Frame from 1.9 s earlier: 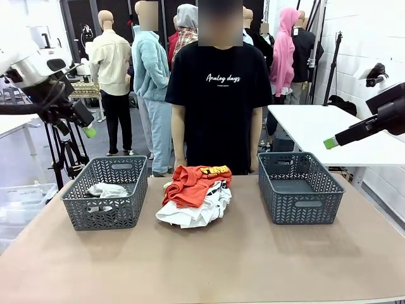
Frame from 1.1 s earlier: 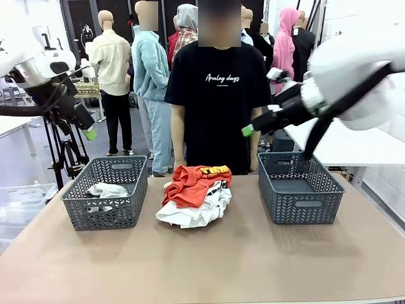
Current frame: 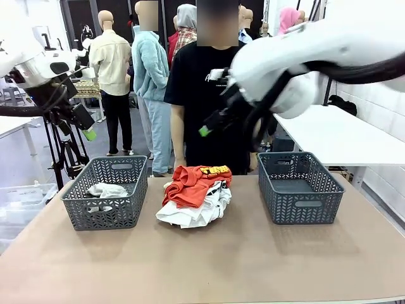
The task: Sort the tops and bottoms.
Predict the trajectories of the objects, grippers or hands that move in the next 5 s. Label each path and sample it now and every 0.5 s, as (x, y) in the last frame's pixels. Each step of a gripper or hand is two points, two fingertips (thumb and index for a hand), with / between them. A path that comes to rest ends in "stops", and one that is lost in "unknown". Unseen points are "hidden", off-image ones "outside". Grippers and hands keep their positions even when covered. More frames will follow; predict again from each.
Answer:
red sweatshirt with yellow print: (197, 184) (197, 184) (197, 184) (197, 184) (196, 185) (196, 184) (197, 186) (200, 175) (201, 167) (202, 161) (217, 111)
robot's right gripper: (219, 130)/(201, 135) (202, 144)/(186, 153) (197, 161)/(183, 171) (200, 167)/(185, 178) (198, 173)/(182, 184) (198, 172)/(189, 177) (197, 176)/(195, 177) (199, 153)/(198, 153) (207, 101)/(206, 101) (208, 107)/(207, 108) (231, 36)/(229, 37)

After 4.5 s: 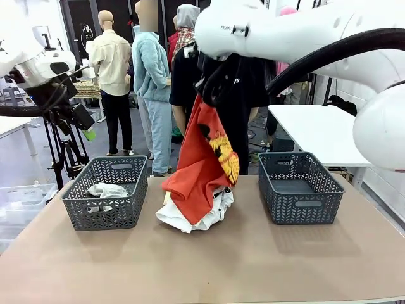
red sweatshirt with yellow print: (202, 161) (217, 111) (220, 115) (220, 115) (220, 115) (220, 115) (220, 115) (220, 115) (220, 115) (220, 115) (197, 111)
hand on the left: outside outside outside outside (166, 157)/(161, 161) (126, 120)/(121, 128) (123, 127)/(119, 142) (125, 135)/(120, 151) (118, 130)/(113, 145) (114, 129)/(109, 144) (111, 126)/(106, 142)
hand on the right: outside outside outside outside (252, 160)/(251, 166) (257, 165)/(255, 171) (258, 166)/(257, 172) (258, 166)/(256, 172) (256, 167)/(254, 173) (253, 168)/(252, 174) (251, 168)/(251, 174)
robot's left gripper: (92, 139)/(70, 134) (92, 139)/(70, 134) (92, 139)/(70, 134) (92, 139)/(70, 134) (92, 139)/(70, 134) (92, 139)/(70, 134) (92, 139)/(70, 134) (92, 139)/(70, 134) (92, 139)/(70, 134) (92, 139)/(70, 134) (78, 123)/(55, 115)
robot's right gripper: (208, 107)/(207, 108) (231, 36)/(229, 37) (230, 39)/(228, 39) (230, 39)/(228, 39) (230, 39)/(228, 39) (230, 39)/(228, 39) (230, 39)/(228, 39) (230, 39)/(228, 39) (230, 39)/(228, 39) (230, 39)/(228, 39) (200, 33)/(199, 33)

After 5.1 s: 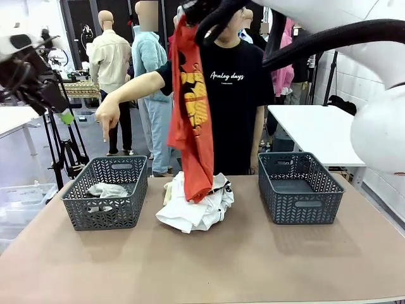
red sweatshirt with yellow print: (191, 110) (176, 110) (173, 106) (128, 91) (108, 92) (98, 97) (101, 119) (100, 117) (110, 152) (111, 166) (108, 173)
hand on the left: (111, 125)/(105, 141) (110, 123)/(104, 139) (110, 124)/(105, 139) (108, 122)/(100, 136) (108, 119)/(101, 133) (110, 117)/(102, 130) (145, 130)/(146, 138) (180, 160)/(178, 165) (187, 169)/(183, 174) outside outside
robot's right gripper: (190, 31)/(189, 31) (181, 30)/(179, 30) (174, 25)/(172, 25) outside outside outside (95, 54)/(93, 53) (92, 36)/(90, 36) (101, 100)/(99, 100) (101, 137)/(99, 137) (104, 148)/(103, 148)

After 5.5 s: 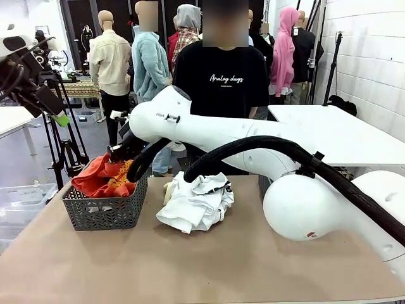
robot's right gripper: (112, 166)/(110, 166) (118, 152)/(106, 152) (126, 140)/(104, 141) (125, 138)/(103, 138) (126, 138)/(103, 139) (125, 138)/(103, 139) (125, 138)/(103, 139) (125, 138)/(103, 139) (133, 119)/(111, 119) (185, 96)/(163, 94) (206, 111)/(182, 109)

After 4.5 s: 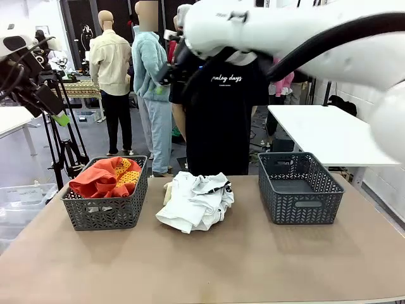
robot's left gripper: (65, 124)/(41, 115) (65, 124)/(42, 115) (65, 124)/(41, 115) (65, 124)/(42, 115) (65, 124)/(42, 115) (142, 143)/(123, 135) (172, 157)/(156, 147) (181, 158)/(166, 147) (215, 187)/(202, 174) (210, 186)/(199, 172) (211, 191)/(199, 178)
robot's right gripper: (185, 96)/(163, 94) (206, 111)/(182, 109) (217, 106)/(193, 102) (286, 97)/(264, 88) (283, 103)/(263, 92) stops

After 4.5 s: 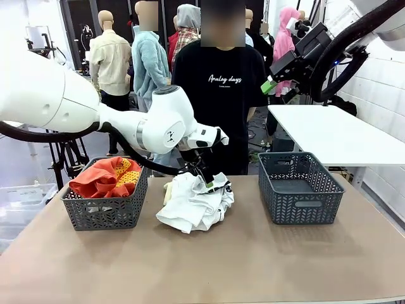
white T-shirt with black print: (195, 203) (195, 203) (195, 203) (195, 202) (195, 201) (188, 193) (186, 194) (181, 185) (174, 173) (173, 164) (177, 157)
robot's left gripper: (210, 186)/(199, 172) (211, 191)/(199, 178) (210, 194)/(199, 182) (207, 192)/(202, 186) (205, 186)/(204, 186) (195, 145)/(194, 145) (192, 139)/(192, 139) (184, 109)/(183, 109) (187, 65)/(186, 65) (185, 36)/(185, 35) (186, 37)/(186, 37)

